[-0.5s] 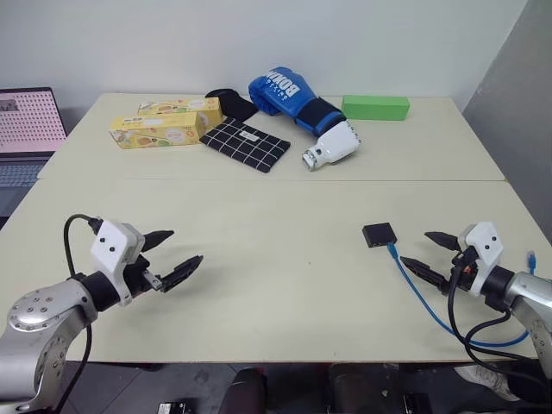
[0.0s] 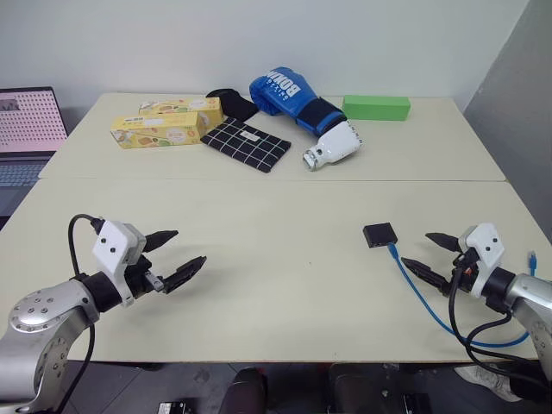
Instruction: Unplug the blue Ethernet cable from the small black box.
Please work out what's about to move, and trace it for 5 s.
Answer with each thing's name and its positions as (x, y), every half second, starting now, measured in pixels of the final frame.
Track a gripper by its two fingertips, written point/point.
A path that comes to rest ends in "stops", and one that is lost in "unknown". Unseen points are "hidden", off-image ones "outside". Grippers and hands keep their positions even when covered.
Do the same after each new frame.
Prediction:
small black box: (379, 235) (379, 235) (379, 235) (371, 230) (361, 224) (296, 239) (285, 241) (278, 245) (277, 251) stops
blue Ethernet cable: (468, 306) (468, 306) (468, 306) (466, 299) (463, 290) (421, 260) (411, 256) (405, 256) (407, 260) stops
left gripper: (179, 232)/(206, 257) (218, 231)/(237, 263) (258, 229)/(268, 270) (262, 232)/(272, 268) (260, 230)/(272, 260) (274, 231)/(280, 254) (285, 231)/(288, 248) (282, 235)/(283, 244) (282, 242)/(283, 250) (284, 245)/(284, 254) (284, 247)/(284, 256)
right gripper: (425, 235)/(401, 258) (416, 242)/(388, 260) (406, 248)/(375, 263) (393, 240)/(375, 250) (379, 231)/(376, 237) (316, 224)/(317, 233) (304, 223)/(306, 232) (298, 225)/(299, 234) (309, 218)/(311, 254) (301, 224)/(298, 254) (299, 229)/(295, 254)

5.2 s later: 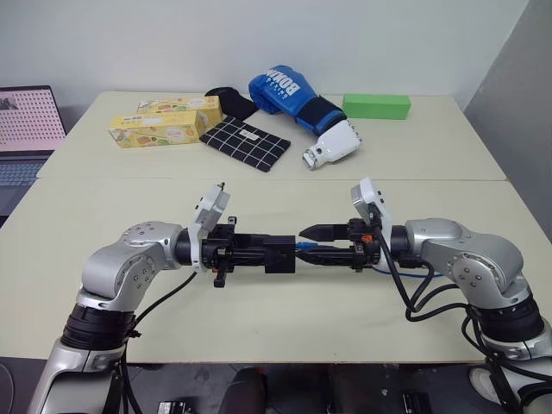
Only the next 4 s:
small black box: (279, 254) (277, 260) (274, 265) (265, 259) (255, 238) (221, 213) (191, 206) stops
blue Ethernet cable: (405, 264) (408, 267) (410, 270) (420, 265) (431, 256) stops
left gripper: (284, 248)/(284, 256) (281, 254)/(281, 262) (279, 260)/(278, 269) (270, 252)/(270, 261) (259, 231)/(261, 239) (222, 208)/(226, 214) (187, 201)/(197, 207) (172, 213)/(193, 222) (154, 237)/(185, 250)
right gripper: (298, 234)/(295, 254) (305, 243)/(302, 258) (312, 252)/(309, 261) (337, 230)/(335, 236) (363, 202)/(356, 211) (343, 199)/(326, 221) (297, 199)/(285, 229) (307, 205)/(296, 234) (346, 211)/(334, 236)

